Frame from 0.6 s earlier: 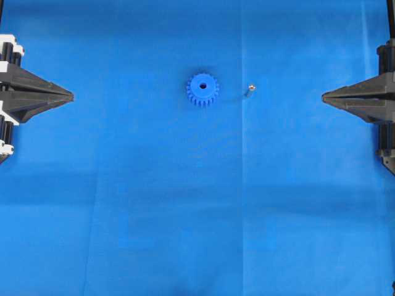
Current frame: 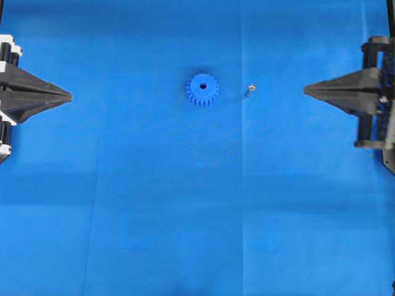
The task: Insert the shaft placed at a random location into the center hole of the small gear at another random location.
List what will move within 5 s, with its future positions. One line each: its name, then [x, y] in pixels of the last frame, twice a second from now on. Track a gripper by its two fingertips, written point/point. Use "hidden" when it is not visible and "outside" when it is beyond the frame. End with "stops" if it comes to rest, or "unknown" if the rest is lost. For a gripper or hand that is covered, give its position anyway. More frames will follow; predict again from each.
small metal shaft: [251, 90] [251, 90] [251, 90] [251, 90] [251, 88] [251, 84] [242, 79] [210, 75] [199, 74] [202, 79] [203, 83]
robot's right gripper: [305, 92]/[305, 91] [259, 97]/[267, 65] [240, 99]/[251, 73] [239, 96]/[247, 76] [242, 87]/[244, 85] [245, 79]/[247, 76] [237, 78]/[238, 74] [194, 72]/[195, 68] [188, 72]/[189, 68] [190, 77]/[191, 74] [191, 81]/[192, 77]

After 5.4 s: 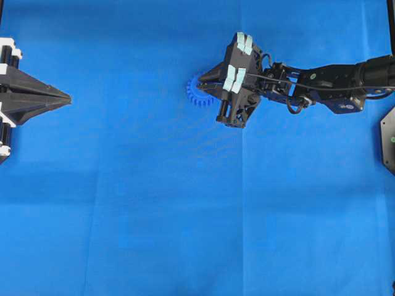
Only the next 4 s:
robot's right gripper: [192, 83]/[193, 80] [191, 84]/[193, 80] [186, 95]/[197, 65] [186, 88]/[197, 57] [191, 86]/[201, 54] [236, 102]/[244, 68] [259, 103]/[266, 68] stops

